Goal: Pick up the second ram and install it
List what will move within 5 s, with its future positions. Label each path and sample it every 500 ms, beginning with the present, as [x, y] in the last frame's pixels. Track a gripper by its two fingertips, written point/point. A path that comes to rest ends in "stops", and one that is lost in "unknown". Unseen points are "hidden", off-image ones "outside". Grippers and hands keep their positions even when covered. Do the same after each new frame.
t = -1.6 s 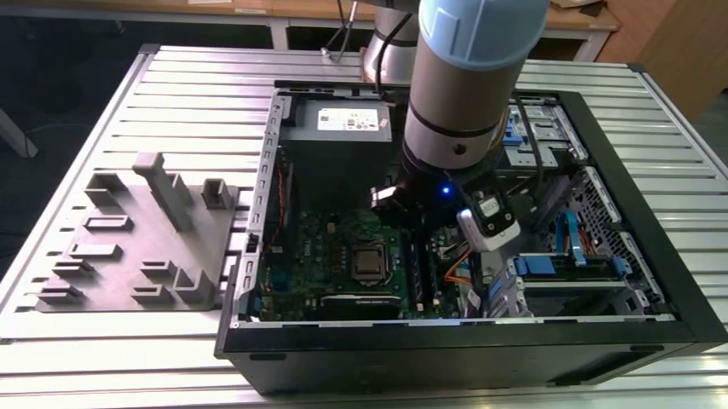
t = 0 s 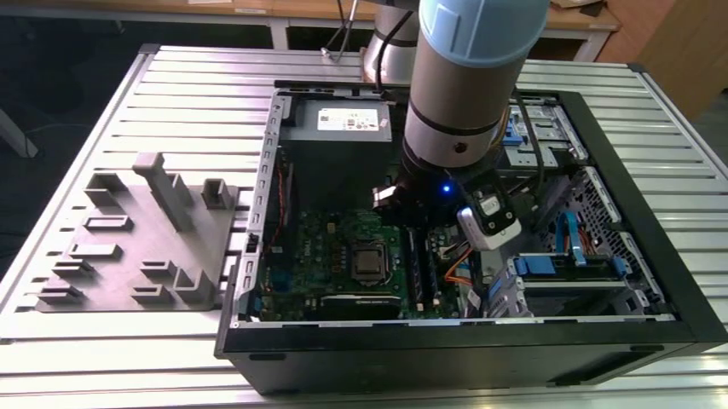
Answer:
gripper: [424, 243]/[424, 243] [424, 242]/[424, 242] [424, 241]/[424, 241] [423, 239]/[423, 239] [422, 235]/[422, 235] [421, 229]/[421, 229] [420, 224]/[420, 224] [419, 221]/[419, 221] [418, 215]/[418, 215] stops

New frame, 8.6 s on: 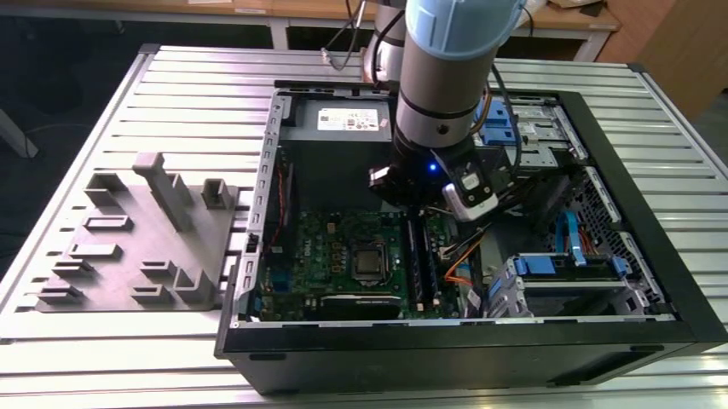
gripper: [416, 220]/[416, 220] [416, 220]/[416, 220] [416, 221]/[416, 221] [416, 221]/[416, 221] [416, 221]/[416, 221] [416, 218]/[416, 218] [417, 214]/[417, 214] [418, 218]/[418, 218] [419, 226]/[419, 226] [421, 235]/[421, 235] [422, 245]/[422, 245]

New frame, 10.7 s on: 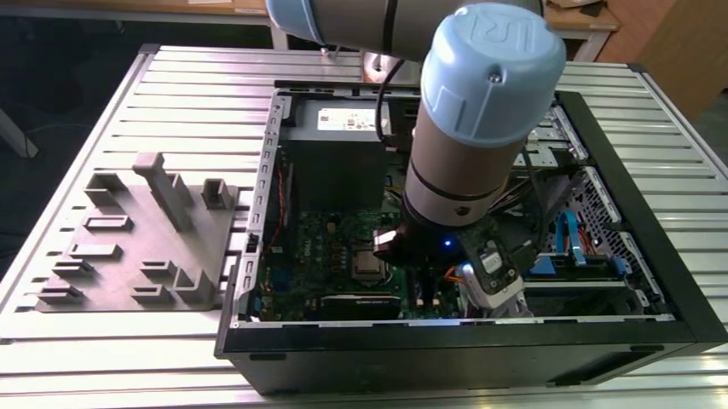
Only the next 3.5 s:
gripper: [425, 279]/[425, 279] [428, 272]/[428, 272] [428, 271]/[428, 271] [427, 267]/[427, 267] [426, 258]/[426, 258] [425, 252]/[425, 252] stops

